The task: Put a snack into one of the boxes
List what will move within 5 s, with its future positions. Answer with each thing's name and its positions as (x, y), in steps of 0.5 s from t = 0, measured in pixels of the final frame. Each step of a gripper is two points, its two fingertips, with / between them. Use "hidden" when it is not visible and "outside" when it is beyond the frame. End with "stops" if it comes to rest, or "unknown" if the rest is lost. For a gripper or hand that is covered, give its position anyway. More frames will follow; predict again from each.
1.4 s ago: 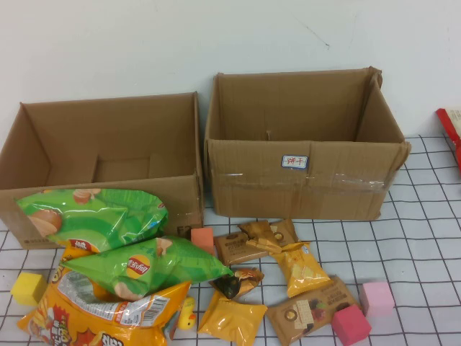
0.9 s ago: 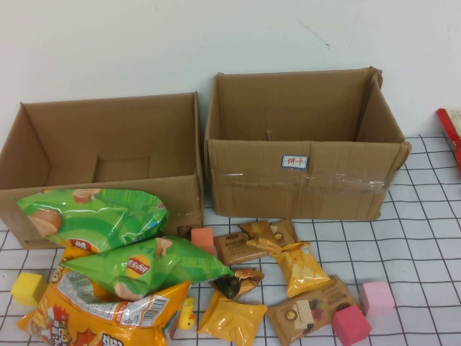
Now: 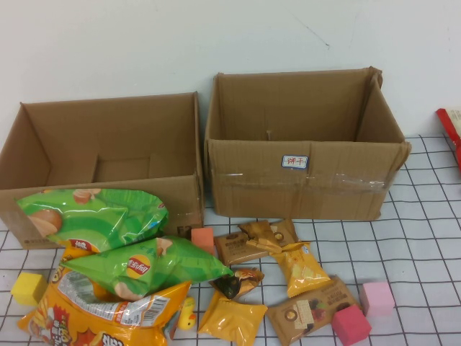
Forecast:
green chip bag: (95, 218) (95, 218) (95, 218) (95, 218) (97, 218) (102, 211) (86, 174) (63, 84) (84, 172) (89, 190) (89, 190)
robot's left gripper: outside outside outside outside/(50, 190) (25, 209)/(71, 193) (59, 206)/(62, 205) (38, 171)/(39, 171) outside (60, 104)/(79, 97) (51, 68)/(54, 68) outside

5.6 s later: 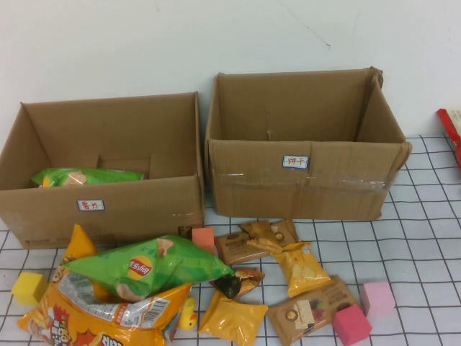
plain yellow snack packet: (232, 319) (232, 319) (232, 319) (232, 318) (235, 315) (252, 284) (270, 179) (304, 119) hidden hidden hidden
black and copper snack packet: (238, 282) (238, 282) (238, 282) hidden hidden hidden (254, 275) stops
robot's right gripper: outside (386, 282)/(386, 282) (265, 335)/(272, 294) (237, 332)/(247, 295) (234, 341)/(243, 306) (247, 314)/(256, 288) (281, 176)/(294, 150) (315, 102)/(335, 90) (307, 98)/(333, 83) (353, 61)/(353, 61) (337, 242)/(337, 242)

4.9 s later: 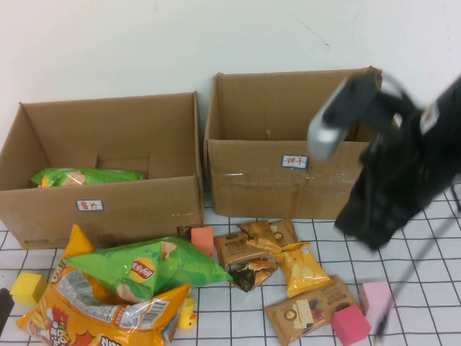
small orange-brown snack packet: (261, 236) (261, 236) (261, 236) (261, 237) (263, 239) (264, 240) (264, 240) (267, 241) (269, 200) (261, 74) hidden
robot's right gripper: (342, 224)/(343, 224) (310, 256)/(310, 256) (277, 237)/(277, 237) (231, 227)/(259, 215) (233, 239)/(258, 228) (245, 244)/(267, 231) (248, 236)/(272, 222) (251, 249)/(274, 236) (259, 227)/(266, 221) (283, 70)/(292, 64) (309, 92)/(338, 83)

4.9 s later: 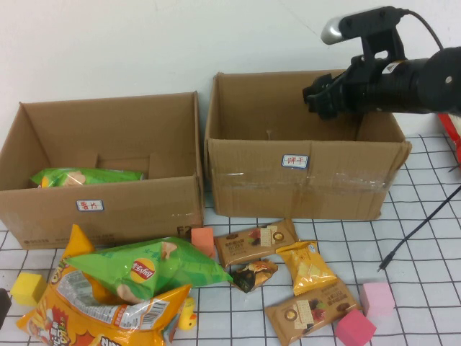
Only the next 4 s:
robot's left gripper: outside outside (13, 306)/(14, 306) (35, 322)/(35, 322) (39, 325)/(39, 325) (40, 326)/(40, 326) (42, 328)/(43, 328) (43, 328)/(43, 328) (28, 322)/(29, 322)
robot's right gripper: (307, 95)/(339, 85) outside outside outside outside outside outside stops

